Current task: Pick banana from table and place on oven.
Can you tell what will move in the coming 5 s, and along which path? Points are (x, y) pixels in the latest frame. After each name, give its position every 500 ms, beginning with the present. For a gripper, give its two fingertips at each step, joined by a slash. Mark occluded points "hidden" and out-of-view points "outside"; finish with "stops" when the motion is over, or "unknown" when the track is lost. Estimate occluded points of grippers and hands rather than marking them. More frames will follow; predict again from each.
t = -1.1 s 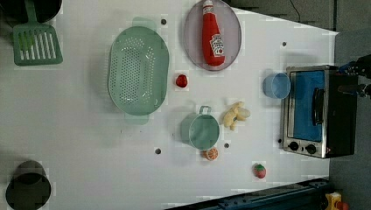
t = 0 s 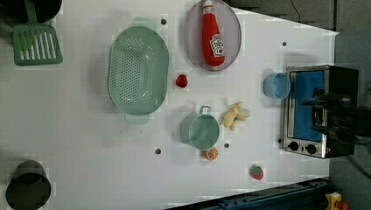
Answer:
peeled toy banana: (235, 115) (235, 115) (235, 116) (234, 118) (256, 116) (290, 114) (357, 96) (364, 110) (359, 122) (360, 130) (350, 126)
black robot gripper: (300, 103)/(310, 128) (251, 110)/(264, 130) (233, 108)/(245, 125) (231, 111)/(239, 121) (254, 107)/(262, 117) (289, 104)/(298, 115) (355, 78)/(365, 94) outside (358, 114)/(366, 124) (360, 117)/(369, 132) (358, 105)/(369, 129)

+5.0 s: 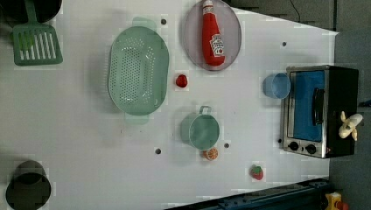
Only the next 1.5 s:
black robot gripper: (358, 104)/(369, 129) (344, 86)/(356, 102) (342, 89)/(356, 111) (340, 91)/(356, 116)

